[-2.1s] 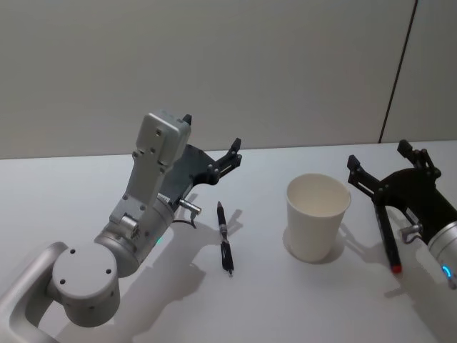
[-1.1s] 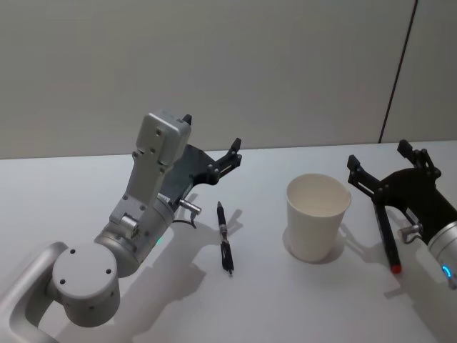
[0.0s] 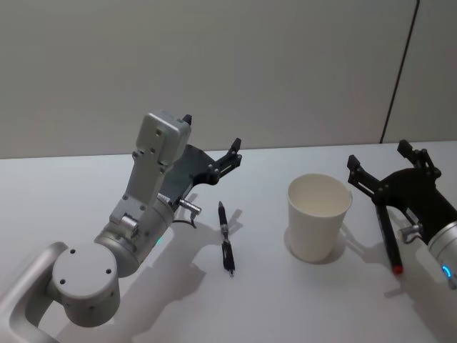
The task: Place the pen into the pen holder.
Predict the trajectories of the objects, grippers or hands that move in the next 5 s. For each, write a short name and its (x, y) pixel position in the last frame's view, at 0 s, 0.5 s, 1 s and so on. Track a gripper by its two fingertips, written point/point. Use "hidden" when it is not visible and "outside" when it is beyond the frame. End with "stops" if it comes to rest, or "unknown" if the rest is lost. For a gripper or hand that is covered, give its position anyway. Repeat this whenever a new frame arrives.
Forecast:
robot's right gripper: (351, 159)/(400, 143) (351, 158)/(400, 143) (349, 142)/(396, 128) (376, 133)/(425, 125) (393, 156)/(443, 147) (371, 181)/(419, 169) (356, 200)/(402, 189) (352, 208)/(397, 199) (354, 208)/(387, 202) (356, 208)/(384, 204) (358, 208)/(382, 204)

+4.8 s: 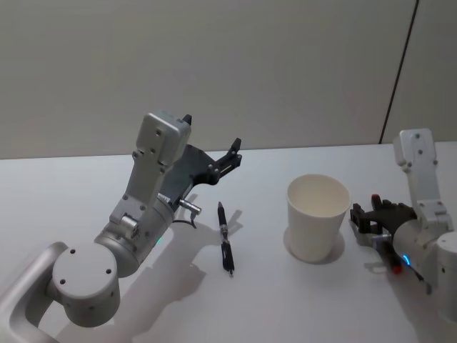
black marker with red ends: (386, 234) (386, 234) (385, 234) (384, 234) (386, 232) (397, 216) (414, 175) (419, 133) (405, 105) (355, 89) (306, 83)
robot's right gripper: (357, 208)/(383, 204) (360, 208)/(381, 205) (362, 208)/(379, 206) (364, 208)/(377, 206) (367, 208)/(376, 206) (380, 190)/(389, 189) (401, 145)/(411, 144) (421, 92)/(432, 90) (396, 75)/(408, 73) (335, 61)/(347, 58) (280, 61)/(292, 56)

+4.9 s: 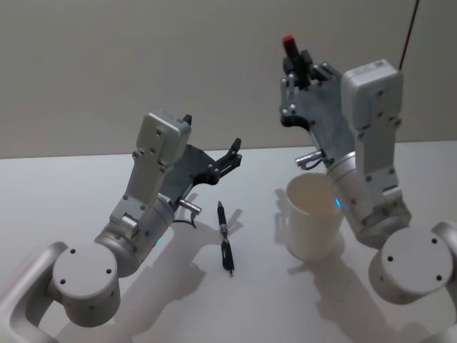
black marker with red ends: (305, 83) (312, 83) (317, 91) (307, 105) (296, 124) (292, 142) (297, 151) (302, 156) (316, 180) (332, 201) (335, 203)
robot's right gripper: (287, 60)/(299, 55) (286, 61)/(298, 56) (308, 68)/(320, 64) (290, 81)/(302, 76) (280, 102)/(291, 98) (276, 119)/(287, 115) (283, 127)/(294, 123) (288, 133)/(299, 129) (288, 137)/(301, 133) (276, 141)/(312, 129) (279, 128)/(337, 110)

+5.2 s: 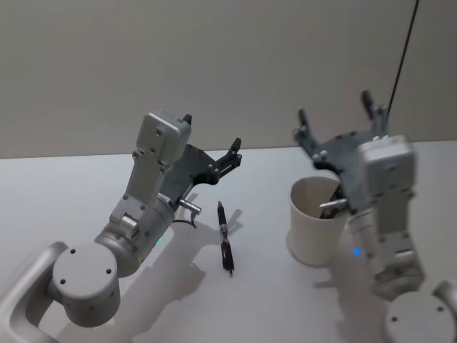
black marker with red ends: (334, 201) (334, 201) (334, 201) (333, 201) (326, 204) (322, 206) stops
white cup pen holder: (320, 221) (320, 221) (320, 221) (320, 221) (314, 222) stops
robot's left gripper: (189, 120)/(235, 144) (189, 120)/(235, 144) (189, 120)/(235, 144) (189, 120)/(235, 144) (189, 120)/(235, 144) (189, 120)/(235, 144) (189, 120)/(235, 144) (189, 120)/(235, 144) (189, 120)/(235, 144) (189, 120)/(235, 144) (173, 93)/(214, 119)
robot's right gripper: (301, 113)/(361, 95) (403, 75)/outside (434, 61)/outside (385, 113)/(443, 99) (352, 158)/(400, 143) stops

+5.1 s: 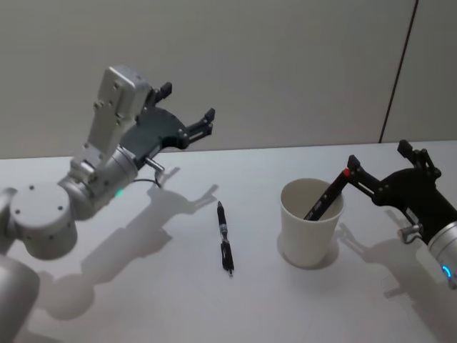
robot's left gripper: (169, 87)/(209, 112) (165, 87)/(202, 110) (157, 96)/(198, 115) (147, 101)/(194, 116) (158, 123)/(207, 133) (165, 153)/(214, 162) (171, 178)/(218, 189) (185, 193)/(230, 207) (191, 204)/(236, 220) (195, 221)/(239, 237) (195, 231)/(240, 246)

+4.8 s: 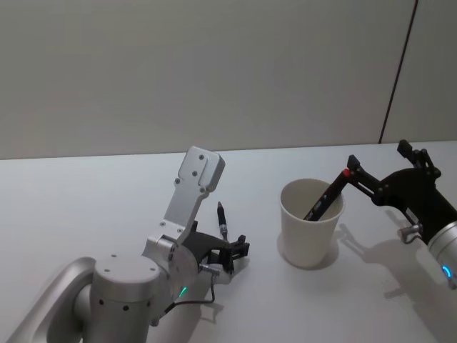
black and silver ballpoint pen: (226, 239) (226, 239) (226, 239) (224, 239) (225, 239) (225, 239) (215, 217) (198, 180) (181, 143) (186, 90) (201, 60)
robot's left gripper: (195, 228)/(240, 244) (196, 236)/(241, 251) (197, 239)/(241, 255) (205, 241)/(235, 253) (214, 246)/(224, 250) (215, 247)/(223, 249) (213, 246)/(221, 249) (184, 214)/(191, 217) (167, 156)/(175, 160) (174, 93)/(181, 98) (188, 65)/(196, 69)
robot's right gripper: (351, 159)/(400, 143) (351, 159)/(400, 143) (351, 159)/(400, 143) (351, 159)/(400, 143) (351, 159)/(400, 143) (351, 159)/(400, 143) (351, 159)/(400, 143) (351, 159)/(400, 143) (351, 147)/(401, 131) (365, 73)/(420, 57) (376, 0)/outside

